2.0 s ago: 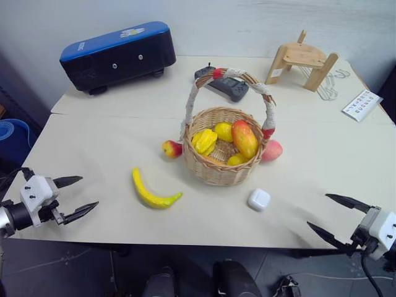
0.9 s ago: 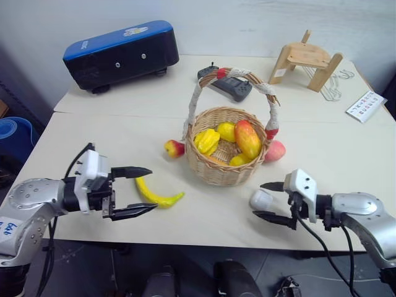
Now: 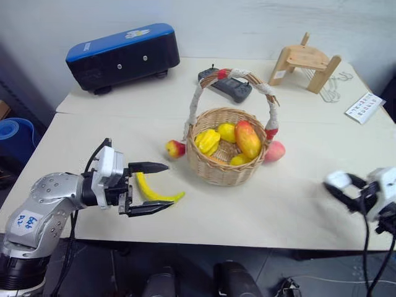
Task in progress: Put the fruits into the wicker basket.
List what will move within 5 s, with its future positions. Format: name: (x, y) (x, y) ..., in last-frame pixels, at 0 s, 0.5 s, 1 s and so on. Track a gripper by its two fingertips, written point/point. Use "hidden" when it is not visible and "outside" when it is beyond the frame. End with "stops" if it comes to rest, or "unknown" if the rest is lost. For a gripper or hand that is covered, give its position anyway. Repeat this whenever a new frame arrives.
white earbud case: (338, 181) (350, 173) (352, 175) stops
yellow banana: (153, 194) (153, 194) (153, 194) (153, 194) (153, 194) (163, 185) (230, 120) (229, 153) (222, 152) stops
left gripper: (169, 167)/(174, 202) (176, 159)/(182, 191) (107, 171)/(117, 198) (113, 161)/(113, 194) (156, 184)/(145, 211) (163, 184)/(163, 196) (231, 116)/(236, 127) (226, 125)/(231, 147) (87, 152)/(102, 172) (117, 149)/(131, 167) (148, 146)/(159, 161)
right gripper: (335, 173)/(323, 183) (346, 166)/(333, 170) (292, 180)/(283, 204) (260, 183)/(254, 219) (262, 179)/(253, 212) (265, 178)/(254, 209) (288, 168)/(269, 196) (290, 172)/(269, 198) (289, 171)/(270, 199) (287, 170)/(267, 198) (284, 169)/(264, 197)

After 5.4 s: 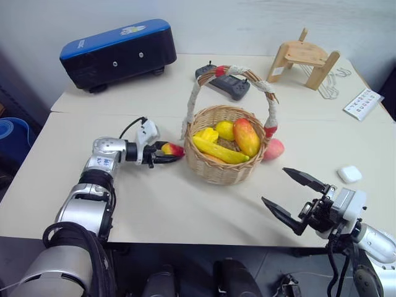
red and yellow pear: (173, 150) (204, 132) (227, 147) (226, 155) (226, 155) stops
pink peach: (272, 150) (272, 150) (272, 150) (272, 150) (273, 149) (276, 148) (293, 148) (272, 162) (251, 153) (232, 137) (225, 134)
left gripper: (173, 144)/(182, 157) (204, 122)/(212, 143) (218, 114)/(224, 144) (166, 123)/(175, 152) (148, 127)/(159, 154) (151, 127)/(162, 155) (157, 125)/(167, 155) (159, 131)/(167, 162) (161, 134)/(168, 165) stops
right gripper: (282, 168)/(261, 197) (300, 170)/(277, 194) (320, 175)/(293, 196) (327, 160)/(301, 174) (304, 136)/(282, 146) (283, 141)/(268, 150) (295, 143)/(279, 150) (277, 157)/(257, 173) (260, 160)/(243, 181) (246, 160)/(233, 185) (271, 136)/(254, 158)

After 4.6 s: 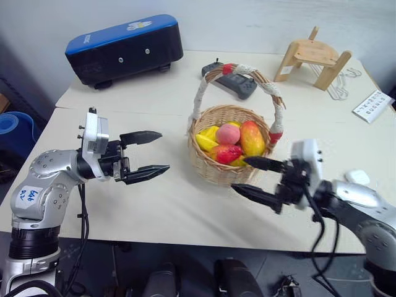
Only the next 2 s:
yellow banana: (222, 152) (222, 152) (220, 150) (279, 129) (294, 126)
red and yellow pear: (226, 155) (223, 153) (222, 153) (280, 134) (295, 129)
pink peach: (228, 134) (225, 134) (226, 135) (294, 120) (309, 121)
wicker basket: (227, 136) (227, 136) (230, 135) (298, 119) (310, 120)
left gripper: (163, 135)/(170, 166) (161, 135)/(169, 166) (162, 134)/(170, 165) (169, 135)/(176, 165) (174, 134)/(179, 163)
right gripper: (243, 160)/(231, 186) (278, 130)/(260, 151) (253, 131)/(250, 135) (326, 119)/(321, 123) (338, 120)/(332, 122)

